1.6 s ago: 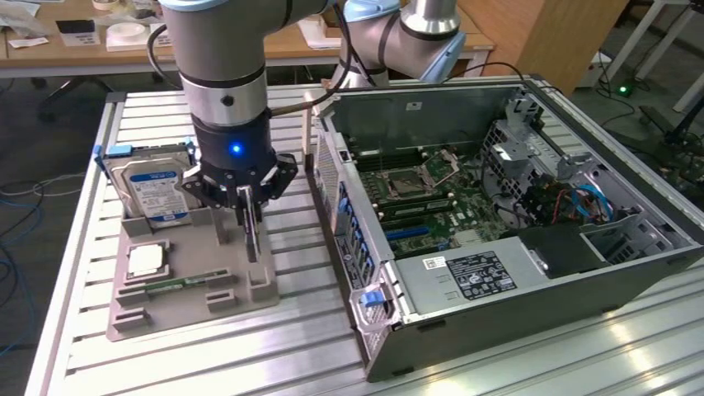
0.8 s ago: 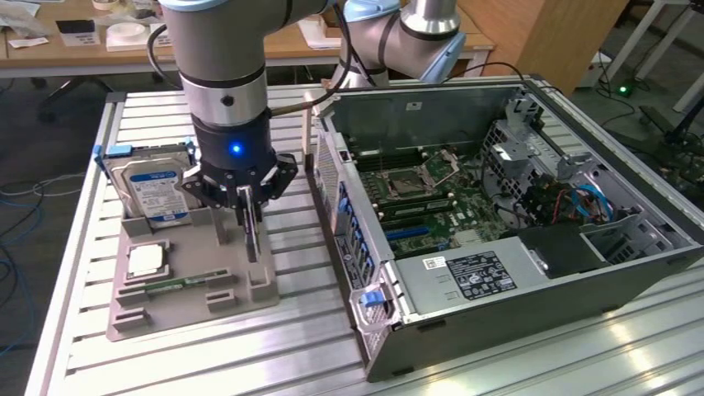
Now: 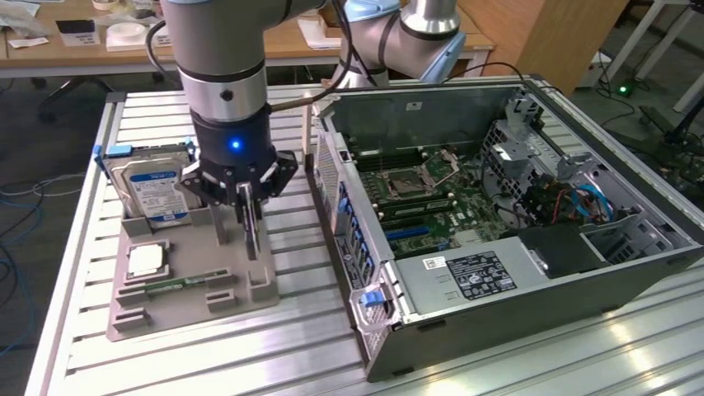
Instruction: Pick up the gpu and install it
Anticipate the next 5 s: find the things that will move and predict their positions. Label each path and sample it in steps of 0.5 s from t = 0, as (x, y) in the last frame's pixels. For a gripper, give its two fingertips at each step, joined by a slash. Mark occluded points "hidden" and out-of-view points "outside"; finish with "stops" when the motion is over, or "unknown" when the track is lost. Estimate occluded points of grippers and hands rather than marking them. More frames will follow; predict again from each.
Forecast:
graphics card: (249, 217) (247, 210) (246, 204) (245, 193) (243, 183) (241, 168) (239, 154) (238, 140) (236, 126) (239, 122) (243, 120)
gripper: (256, 216)/(242, 218) (255, 211)/(241, 213) (255, 205)/(240, 207) (254, 196)/(239, 198) (252, 185)/(237, 187) (251, 173)/(235, 175) (249, 160)/(233, 162) (247, 146)/(230, 147) (246, 132)/(228, 134) (245, 123)/(227, 125) (245, 123)/(227, 125)

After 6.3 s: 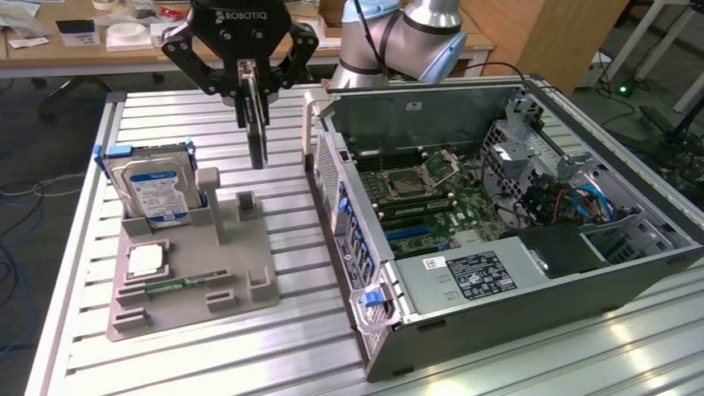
graphics card: (254, 117) (262, 116) (270, 116) (279, 115) (288, 114) (300, 113) (312, 112) (328, 111) (343, 111) (357, 110) (369, 109)
gripper: (261, 122)/(243, 124) (268, 121)/(251, 123) (276, 121)/(258, 122) (285, 120)/(268, 122) (293, 119)/(276, 121) (304, 118)/(287, 120) (316, 117)/(299, 119) (328, 116)/(312, 118) (342, 116)/(326, 117) (354, 115)/(339, 116) (365, 114)/(350, 115)

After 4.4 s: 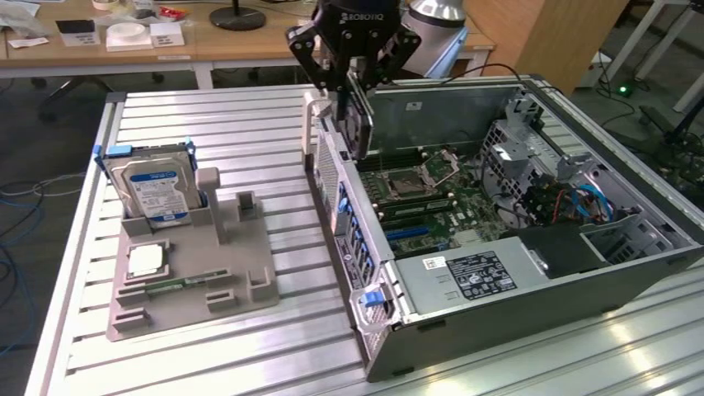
graphics card: (354, 110) (367, 109) (379, 108) (391, 108) (402, 107) (415, 107) (426, 106) (435, 105) (444, 105) (453, 105) (461, 105)
gripper: (352, 115)/(337, 116) (363, 114)/(348, 115) (375, 113)/(360, 115) (387, 113)/(372, 114) (398, 112)/(384, 113) (408, 111)/(394, 112) (419, 110)/(405, 112) (429, 110)/(415, 111) (439, 109)/(425, 110) (448, 108)/(435, 110) (456, 108)/(443, 109)

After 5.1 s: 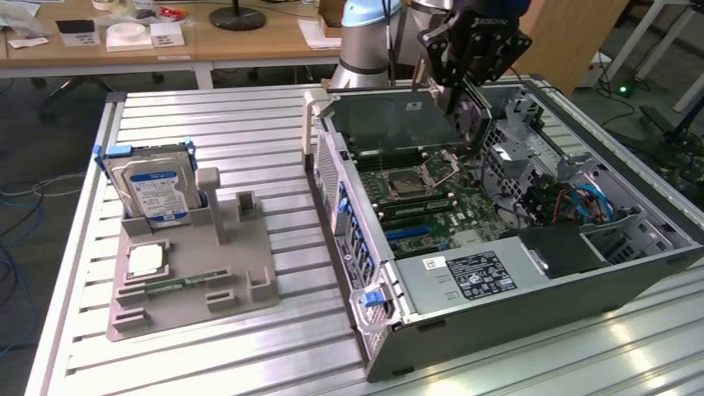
graphics card: (463, 105) (468, 104) (473, 103) (480, 103) (484, 103) stops
gripper: (457, 108)/(445, 109) (461, 108)/(448, 109) (468, 108)/(455, 109) (474, 109)/(461, 110) (480, 109)/(467, 110) (485, 109)/(473, 110) stops

